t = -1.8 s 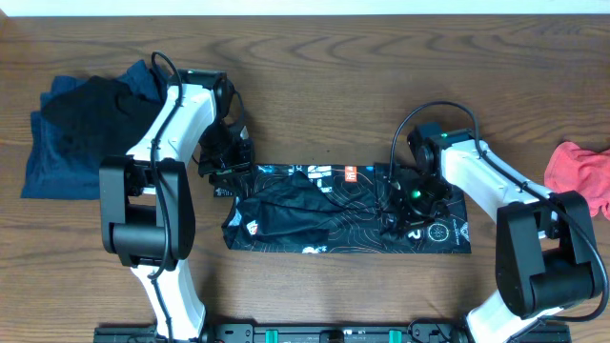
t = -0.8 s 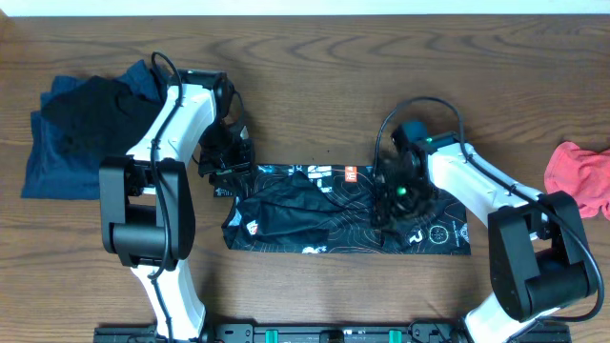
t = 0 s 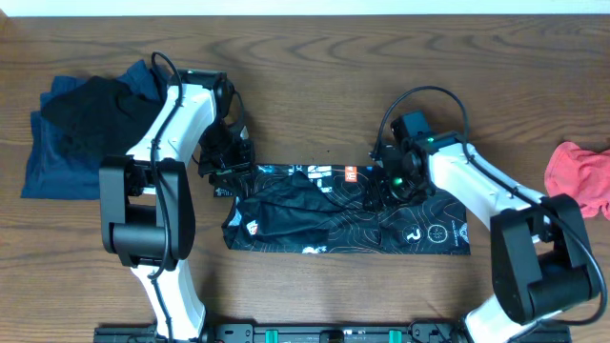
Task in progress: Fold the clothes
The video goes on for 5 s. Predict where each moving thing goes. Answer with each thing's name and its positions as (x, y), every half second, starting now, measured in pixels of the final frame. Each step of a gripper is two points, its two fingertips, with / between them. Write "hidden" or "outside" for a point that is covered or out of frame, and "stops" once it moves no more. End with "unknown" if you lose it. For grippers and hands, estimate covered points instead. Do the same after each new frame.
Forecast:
black printed jersey: (348, 209) (348, 209) (349, 209) (350, 209) (310, 204) (302, 203) (320, 204) (336, 207) (347, 209) (353, 210) (354, 211)
robot's left gripper: (235, 191)/(251, 188) (229, 205)/(253, 202) (231, 215)/(252, 212) (251, 217)/(252, 217) (209, 194)/(210, 194) (209, 191)/(210, 191) (245, 174)/(246, 174) (316, 183)/(317, 183) (353, 192)/(354, 193) (368, 194)/(369, 195) (384, 206)/(385, 207)
robot's right gripper: (364, 207)/(387, 204) (372, 188)/(407, 183) (379, 188)/(415, 184) (380, 188)/(418, 183) (388, 186)/(428, 181) (388, 187)/(429, 182) (398, 182)/(440, 181) (417, 186)/(463, 190) (420, 188)/(466, 194) stops

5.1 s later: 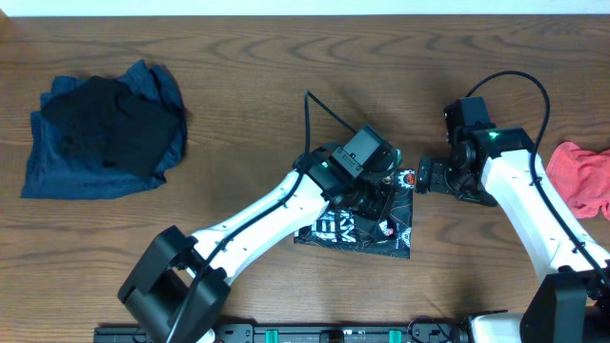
robot's left gripper: (386, 207)/(387, 207) (388, 196)/(403, 203) (322, 166)/(340, 168) (307, 177)/(323, 178) (305, 183)/(322, 184) stops
robot's right gripper: (423, 186)/(470, 196) (423, 185)/(470, 196) (389, 170)/(427, 169) (367, 188)/(401, 181) (388, 186)/(414, 184) (372, 193)/(397, 188) (390, 193)/(405, 191) (429, 183)/(455, 187) (392, 182)/(420, 183) (359, 210)/(384, 203) (375, 216)/(375, 216)

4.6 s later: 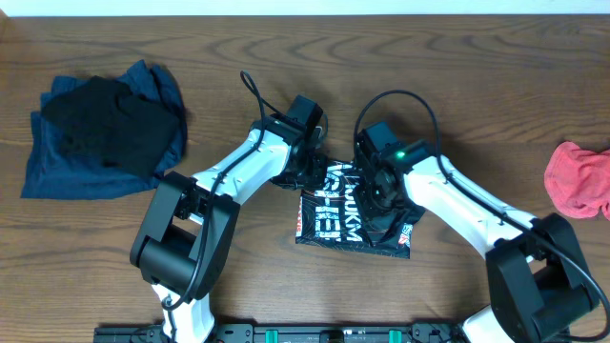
black printed jersey: (357, 209) (359, 209) (360, 209) (362, 209) (359, 209) (362, 209) (362, 209) (362, 209) (360, 209) (360, 209) (340, 199)
robot's left gripper: (305, 183)/(322, 184) (305, 183)/(322, 184) (305, 184)/(322, 184) (304, 185)/(321, 186) (303, 185)/(320, 185) (303, 185)/(320, 185) (293, 177)/(313, 177) (289, 174)/(315, 174) (298, 168)/(328, 170) (307, 180)/(334, 182) (333, 194)/(334, 194)
robot's right gripper: (359, 213)/(381, 206) (380, 219)/(380, 219) (415, 220)/(416, 220) (423, 224)/(429, 225) (390, 194)/(400, 194) (399, 230)/(410, 230) (396, 229)/(408, 228) (394, 246)/(404, 245) (392, 219)/(410, 218) stops

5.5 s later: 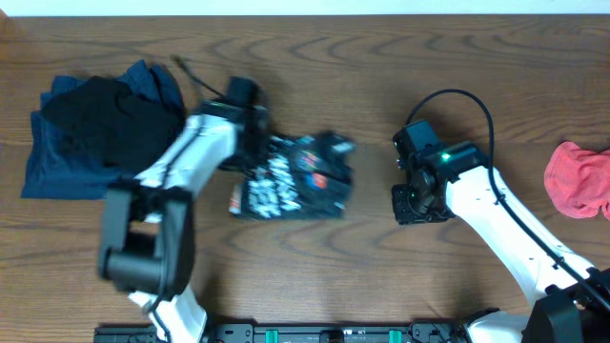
black printed jersey: (294, 178) (236, 150) (179, 122) (135, 108) (119, 113) (115, 113) stops
robot's left gripper: (249, 160)/(251, 160) (158, 112)/(159, 112) (132, 95)/(133, 95) (68, 91)/(70, 91) (36, 116)/(72, 105) (80, 99)/(114, 88) (213, 138)/(254, 141) (176, 154)/(228, 153) (150, 166)/(209, 166) stops
robot's right gripper: (401, 216)/(420, 215) (404, 212)/(423, 211) (403, 209)/(422, 209) (403, 209)/(422, 209) (403, 209)/(422, 209) (377, 187)/(419, 189) (375, 127)/(418, 132) (462, 115)/(516, 126) (489, 167)/(549, 182) (482, 208)/(541, 222) (481, 213)/(540, 227)

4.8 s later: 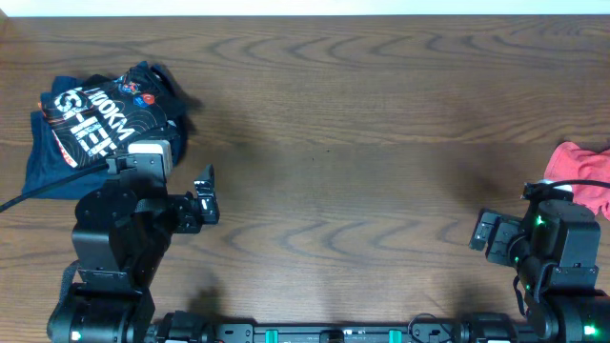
robot's left gripper: (150, 167)/(209, 166) (150, 167)/(209, 167) (150, 167)/(209, 167) (150, 167)/(209, 167) (150, 167)/(209, 167) (150, 167)/(209, 167) (153, 199)/(210, 200) (171, 192)/(223, 193) stops
robot's right gripper: (482, 210)/(540, 224) (481, 201)/(538, 214) (446, 192)/(499, 189) (439, 193)/(491, 188) stops

